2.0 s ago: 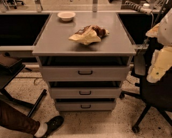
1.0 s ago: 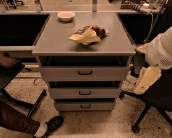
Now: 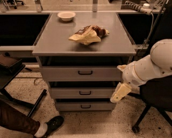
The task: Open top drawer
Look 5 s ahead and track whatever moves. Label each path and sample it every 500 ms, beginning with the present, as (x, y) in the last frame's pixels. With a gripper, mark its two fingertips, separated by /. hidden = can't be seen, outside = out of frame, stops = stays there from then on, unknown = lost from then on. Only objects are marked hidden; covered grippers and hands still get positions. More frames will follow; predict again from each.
gray drawer with black handle: (85, 59) (85, 59) (85, 59) (85, 59) (85, 59) (85, 59) (85, 59) (85, 60) (85, 61) (85, 62) (85, 63)
white gripper with yellow fingers: (117, 67)/(113, 102) (112, 66)/(108, 101) (105, 65)/(100, 99) (101, 64)/(97, 95) (98, 63)/(94, 92) (97, 62)/(93, 90) (97, 62)/(93, 90) (98, 63)/(95, 91) (100, 65)/(97, 94) (102, 67)/(99, 96) (104, 68)/(101, 99)

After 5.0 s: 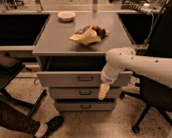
gray drawer with black handle: (85, 63) (85, 64) (85, 65) (85, 65) (85, 66) (85, 68) (85, 74) (85, 76) (85, 77) (85, 77) (85, 79)
white gripper with yellow fingers: (104, 68)/(101, 99) (104, 70)/(100, 100) (104, 71)/(100, 101) (104, 71)/(100, 102) (103, 72)/(99, 103) (104, 75)/(101, 108) (105, 77)/(102, 111) (109, 82)/(107, 117) (110, 83)/(109, 119) (109, 85)/(108, 121) (110, 88)/(110, 126)

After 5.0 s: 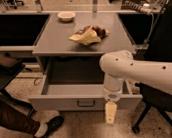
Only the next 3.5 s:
gray drawer with black handle: (85, 79) (85, 82) (85, 85) (86, 86) (86, 87) (86, 89) (86, 89) (86, 93)
white gripper with yellow fingers: (110, 88)/(110, 126) (111, 93)/(111, 132) (113, 97)/(113, 137) (112, 98)/(113, 137) (113, 100)/(113, 137) (114, 102)/(115, 137) (114, 103)/(115, 137) (118, 109)/(120, 137)

